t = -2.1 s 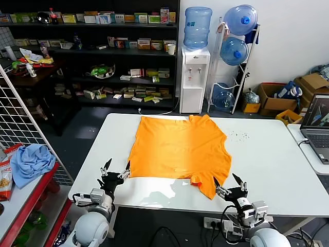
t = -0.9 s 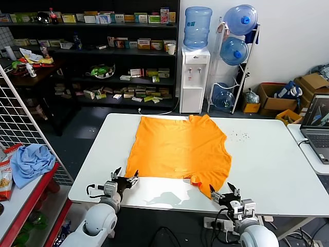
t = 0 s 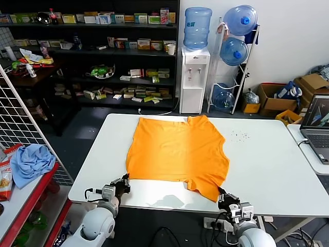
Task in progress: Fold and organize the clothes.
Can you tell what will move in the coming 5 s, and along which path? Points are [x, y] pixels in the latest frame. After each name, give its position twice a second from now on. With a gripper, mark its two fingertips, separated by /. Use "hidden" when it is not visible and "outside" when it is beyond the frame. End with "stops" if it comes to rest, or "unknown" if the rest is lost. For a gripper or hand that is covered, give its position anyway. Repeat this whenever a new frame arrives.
orange T-shirt: [179, 153] [180, 158] [180, 166] [182, 160] [182, 156] [182, 154] [182, 154] [182, 154] [183, 156] [183, 161] [182, 167]
robot's left gripper: [127, 174]/[129, 175] [126, 176]/[127, 176] [125, 183]/[126, 183] [127, 170]/[128, 170] [129, 158]/[130, 158] [125, 154]/[132, 156] [119, 162]/[136, 165] [120, 166]/[136, 169] [126, 168]/[132, 169] [129, 176]/[130, 176] [127, 189]/[129, 189]
robot's right gripper: [220, 190]/[219, 191] [228, 196]/[226, 196] [233, 199]/[231, 200] [237, 179]/[235, 180] [234, 164]/[232, 164] [235, 160]/[226, 162] [243, 170]/[226, 175] [239, 176]/[227, 180] [236, 181]/[234, 181] [241, 185]/[239, 185] [241, 195]/[239, 196]

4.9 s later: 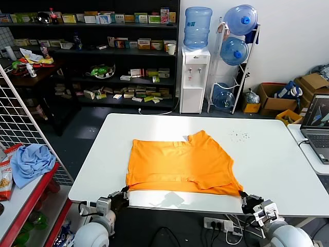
orange T-shirt: [182, 166] [181, 168] [181, 168] [181, 168] [181, 168] [181, 168] [181, 167] [181, 171] [180, 175] [180, 178] [181, 178]
robot's left gripper: [128, 186]/[129, 186] [124, 182]/[132, 184] [119, 162]/[137, 166] [122, 144]/[139, 146] [122, 139]/[137, 139] [123, 143]/[138, 143] [127, 144]/[134, 145] [126, 144]/[127, 144] [125, 155]/[126, 155] [127, 172]/[129, 172] [124, 174]/[137, 175]
robot's right gripper: [241, 194]/[239, 194] [242, 187]/[234, 190] [247, 165]/[228, 170] [235, 142]/[218, 145] [221, 135]/[206, 138] [212, 142]/[200, 144] [207, 141]/[203, 142] [210, 138]/[208, 138] [220, 154]/[218, 155] [226, 175]/[223, 175] [231, 176]/[217, 181]

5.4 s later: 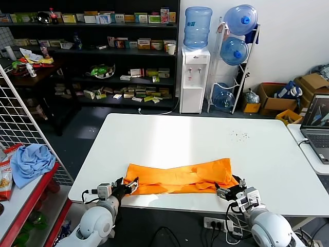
orange T-shirt: [182, 179] [172, 177] [162, 176] [145, 172] [143, 171] [152, 172] [157, 173] stops
robot's left gripper: [122, 178]/[138, 178] [129, 178]/[135, 178] [118, 170]/[119, 170] [85, 157]/[86, 156] [113, 158]/[115, 158] [151, 161]/[152, 161] [174, 165]/[180, 165] [164, 164]/[181, 164] [133, 163]/[150, 163] [124, 164]/[139, 163] [129, 168]/[144, 167]
robot's right gripper: [234, 177]/[215, 184] [232, 178]/[213, 185] [231, 176]/[212, 183] [234, 171]/[214, 176] [237, 167]/[217, 171] [237, 166]/[217, 170] [236, 164]/[217, 168] [236, 165]/[217, 168] [235, 168]/[216, 172] stops

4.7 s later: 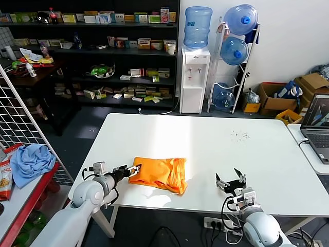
orange T-shirt: [159, 173] [159, 173] [161, 174] [146, 170] [105, 158] [74, 150] [68, 149] [93, 154] [118, 160] [148, 163] [163, 164]
robot's left gripper: [126, 166]/[141, 165] [132, 170]/[147, 169] [140, 171]/[147, 171] [139, 168]/[140, 168] [94, 153]/[96, 153] [51, 136]/[54, 136] [58, 138]/[59, 139] [98, 151]/[100, 152] [134, 160]/[136, 161] [170, 165]/[172, 165] [181, 150]/[193, 151]
robot's right gripper: [236, 170]/[217, 175] [236, 169]/[218, 174] [236, 169]/[217, 173] [235, 168]/[216, 172] [230, 165]/[212, 170] [228, 166]/[210, 171] [229, 169]/[210, 174] [231, 170]/[213, 175] [235, 170]/[217, 175] [240, 172]/[221, 176] [239, 170]/[220, 174]

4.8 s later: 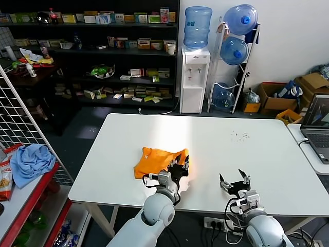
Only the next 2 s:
robot's left gripper: [181, 156]/[188, 157] [171, 144]/[189, 145] [134, 150]/[153, 152] [111, 153]/[130, 158] [105, 155]/[124, 161]
robot's right gripper: [240, 171]/[221, 175] [239, 166]/[219, 170] [239, 160]/[220, 164] [244, 158]/[224, 161] [249, 157]/[229, 159]

